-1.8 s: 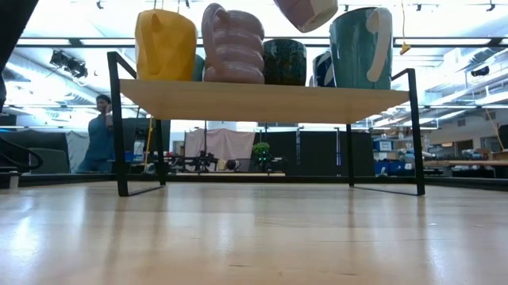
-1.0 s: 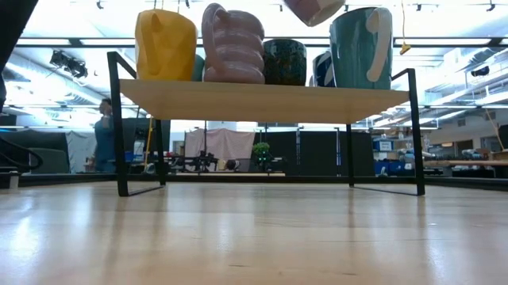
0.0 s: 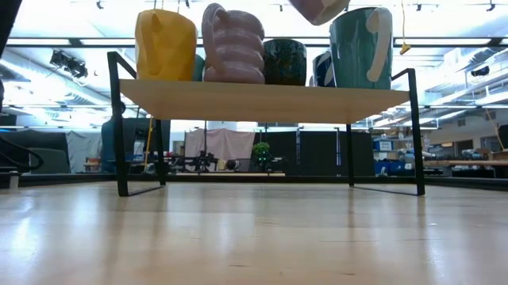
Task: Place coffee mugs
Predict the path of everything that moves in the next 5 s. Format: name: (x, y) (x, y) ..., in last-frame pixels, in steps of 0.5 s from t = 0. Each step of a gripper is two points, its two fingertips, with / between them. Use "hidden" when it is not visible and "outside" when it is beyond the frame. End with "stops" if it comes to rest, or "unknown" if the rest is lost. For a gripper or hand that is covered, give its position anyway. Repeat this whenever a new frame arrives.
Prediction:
purple and white mug: (306, 0) (297, 2) (303, 11) (308, 19) (299, 16) (294, 16) (299, 32) (294, 41) (293, 46) (292, 48) (291, 49)
right gripper: outside outside outside outside outside outside outside (278, 6)/(274, 0) (277, 16)/(272, 6) (278, 29)/(270, 13) (279, 39)/(267, 15)

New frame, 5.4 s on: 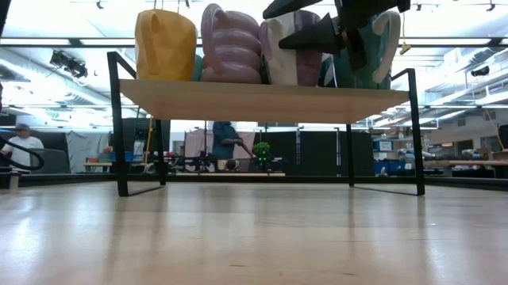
purple and white mug: (291, 49) (291, 49) (291, 49) (291, 49) (291, 49) (292, 50) (295, 51) (303, 53) stops
right gripper: (279, 44)/(264, 15) (277, 32)/(261, 0) outside outside outside outside (270, 22)/(287, 17) (302, 25)/(320, 19) outside outside outside

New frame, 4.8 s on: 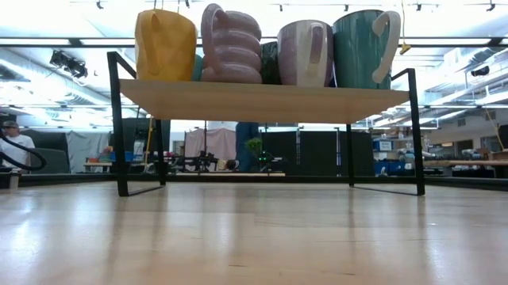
left gripper: outside outside outside outside outside (132, 13)/(132, 15) (133, 25)/(133, 28) stops
right gripper: outside outside outside outside outside (444, 0)/(443, 0) (436, 0)/(435, 0) (429, 0)/(428, 0) stops

